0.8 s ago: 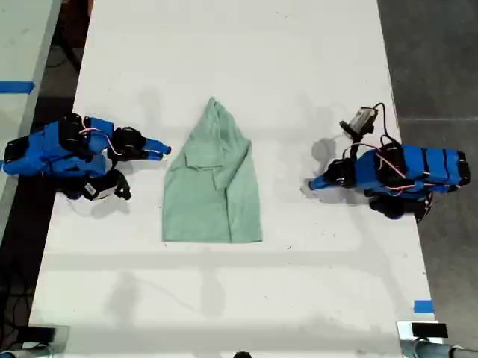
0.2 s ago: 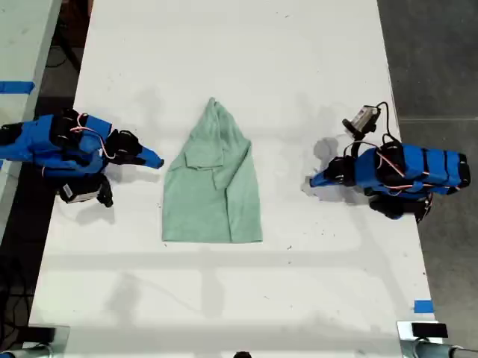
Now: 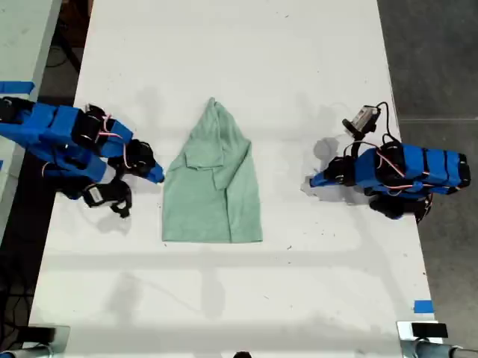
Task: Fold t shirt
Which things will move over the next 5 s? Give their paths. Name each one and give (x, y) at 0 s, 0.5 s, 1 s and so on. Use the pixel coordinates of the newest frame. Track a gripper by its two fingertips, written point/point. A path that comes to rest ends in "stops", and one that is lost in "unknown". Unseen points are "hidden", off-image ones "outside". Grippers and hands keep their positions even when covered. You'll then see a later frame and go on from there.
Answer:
green t-shirt: (214, 183) (214, 183) (210, 186) (212, 188) (220, 187) (225, 186) (217, 184) (210, 183) (208, 183) (205, 182) (203, 182)
robot's left gripper: (162, 181)/(162, 181) (162, 192)/(176, 193) (168, 198)/(168, 198) (192, 198)/(192, 198) (217, 195)/(219, 195) (233, 191)/(240, 190) (235, 195)/(241, 194) (198, 189)/(209, 191) (187, 171)/(199, 170) (166, 169)/(166, 169) (170, 167)/(170, 167)

